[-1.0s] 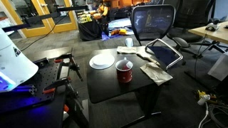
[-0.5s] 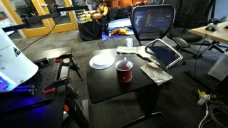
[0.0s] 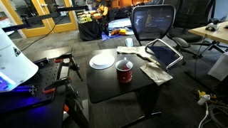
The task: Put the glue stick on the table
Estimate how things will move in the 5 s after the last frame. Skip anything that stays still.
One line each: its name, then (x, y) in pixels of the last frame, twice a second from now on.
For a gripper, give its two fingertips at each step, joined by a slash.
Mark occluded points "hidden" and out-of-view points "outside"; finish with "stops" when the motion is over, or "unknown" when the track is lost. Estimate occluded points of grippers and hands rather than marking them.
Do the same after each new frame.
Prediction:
gripper: (113, 0)/(105, 4) (122, 17)/(116, 14) (125, 29)/(124, 23) (121, 41)/(124, 33) (119, 51)/(125, 42) (116, 57)/(122, 48) (118, 62)/(124, 53) (120, 66)/(127, 57) (123, 68)/(129, 59) (124, 69)/(129, 61) (127, 67)/(131, 63)

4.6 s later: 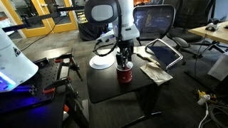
glue stick: (126, 69) (127, 68) (128, 67) (129, 65) (132, 56) (134, 47) (129, 36) (120, 29) (117, 33) (120, 39) (124, 48)
gripper: (124, 69)/(130, 61) (128, 67)/(131, 63) (128, 67)/(131, 63) (131, 64)/(133, 60) (132, 55)/(135, 52) (136, 43)/(138, 39) (135, 30)/(136, 26) (123, 25)/(123, 22) (121, 28)/(120, 25) (124, 37)/(123, 34) (128, 46)/(127, 44)

